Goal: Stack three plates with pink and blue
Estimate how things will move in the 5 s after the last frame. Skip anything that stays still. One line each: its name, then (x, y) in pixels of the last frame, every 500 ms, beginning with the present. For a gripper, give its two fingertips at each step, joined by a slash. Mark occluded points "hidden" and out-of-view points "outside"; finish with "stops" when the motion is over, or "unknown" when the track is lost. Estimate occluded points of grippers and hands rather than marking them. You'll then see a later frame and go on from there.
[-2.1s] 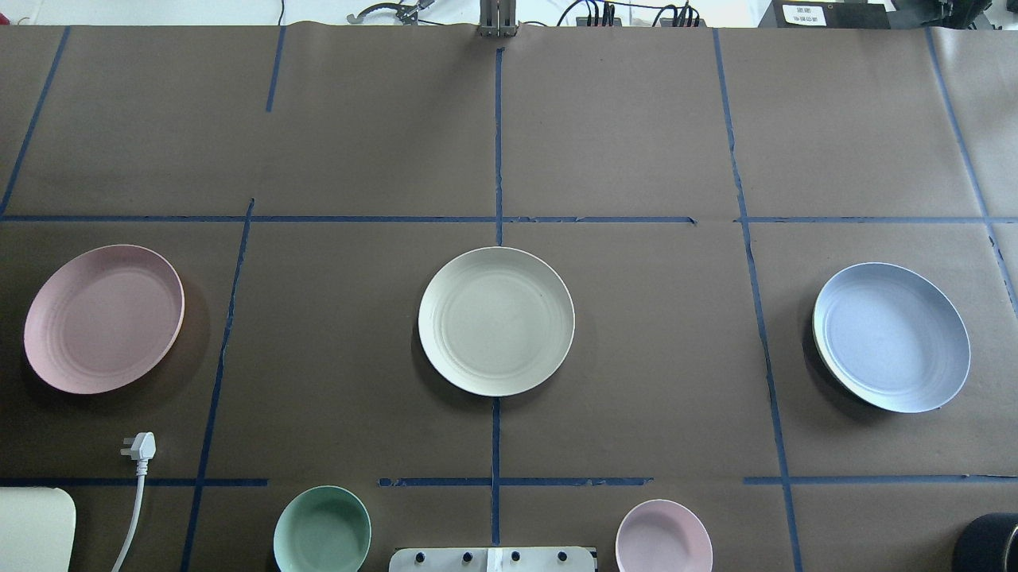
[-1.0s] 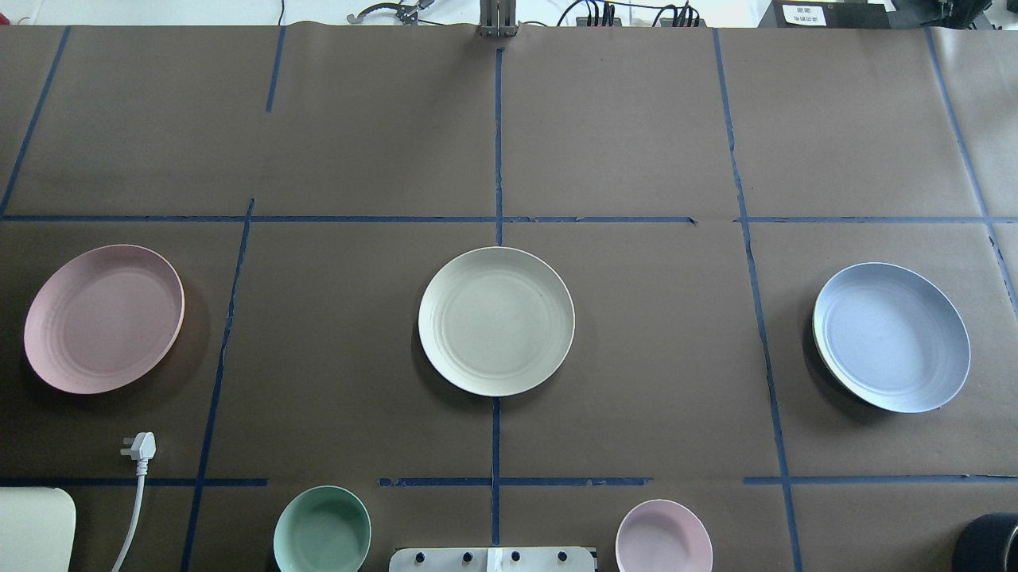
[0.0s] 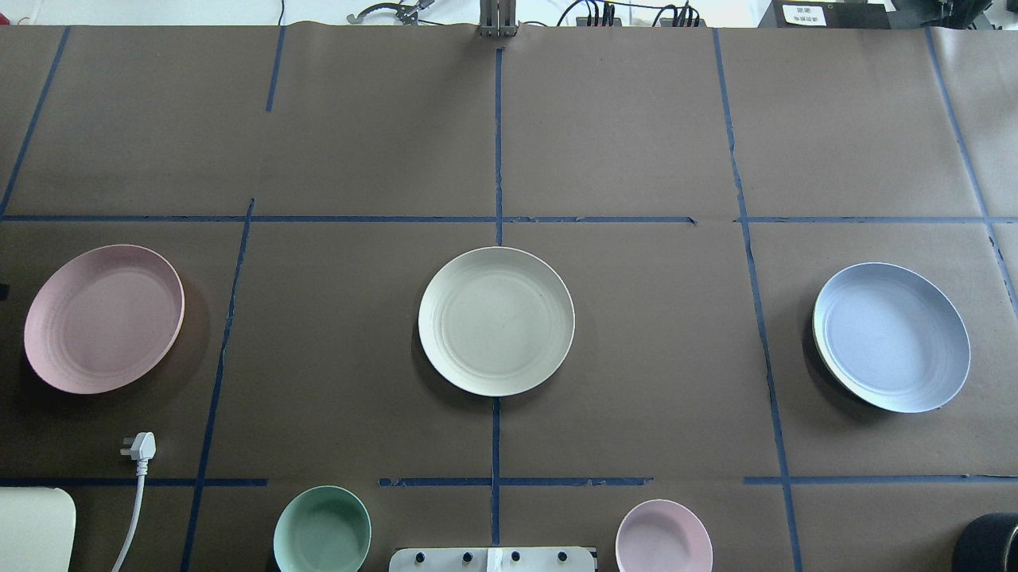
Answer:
pink plate: (105, 318) (107, 318) (129, 307) (190, 274) (274, 275) (437, 302) (499, 320) stops
robot's left gripper: outside/(15, 299) (6, 317)/(60, 316) (48, 327)/(58, 326) (95, 301)/(98, 300) (253, 266)/(255, 265) (382, 307)/(385, 306) (418, 336)/(435, 330) (299, 284)/(354, 272) (60, 235)/(112, 246) outside outside

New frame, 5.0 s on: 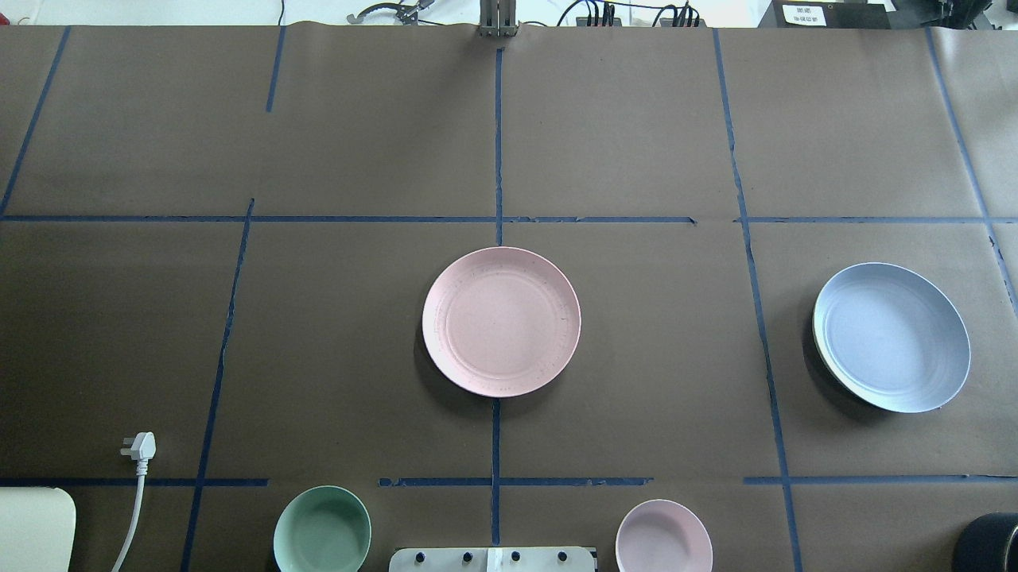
blue plate: (891, 337) (891, 337) (891, 337) (884, 334) (840, 319) (695, 279) (561, 277) (506, 308) (499, 319) stops
robot's right gripper: outside (974, 312)/outside (941, 330)/(988, 332) (947, 335)/(956, 336) (919, 317)/(922, 318) (782, 277)/(784, 278) (623, 288)/(625, 290) (577, 325)/(581, 327) (582, 305)/(621, 318) (706, 226)/(767, 230) (954, 213)/(1012, 200)

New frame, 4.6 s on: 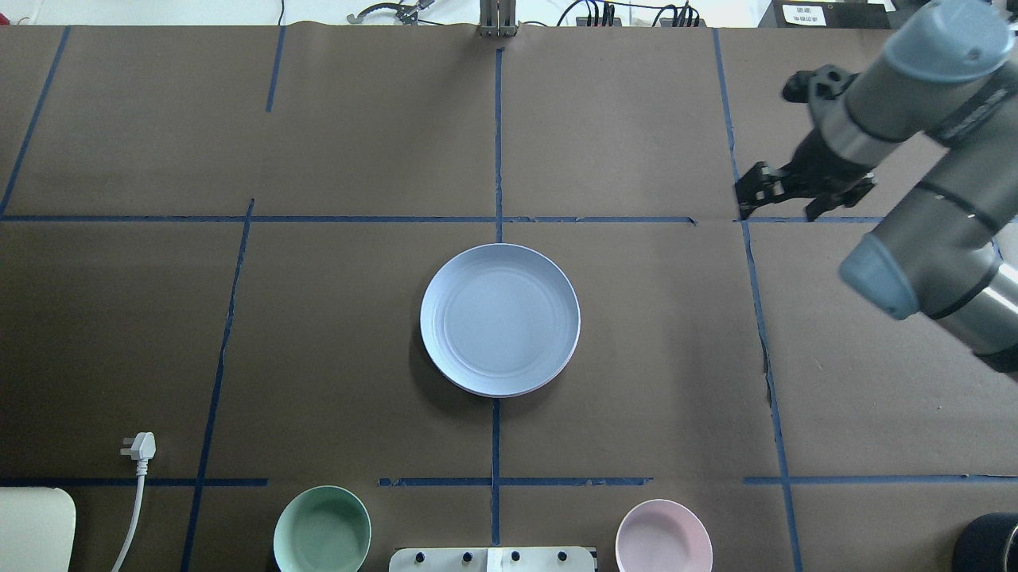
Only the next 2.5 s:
robot's right gripper: (740, 218)/(800, 219) (990, 218)/outside outside outside stops

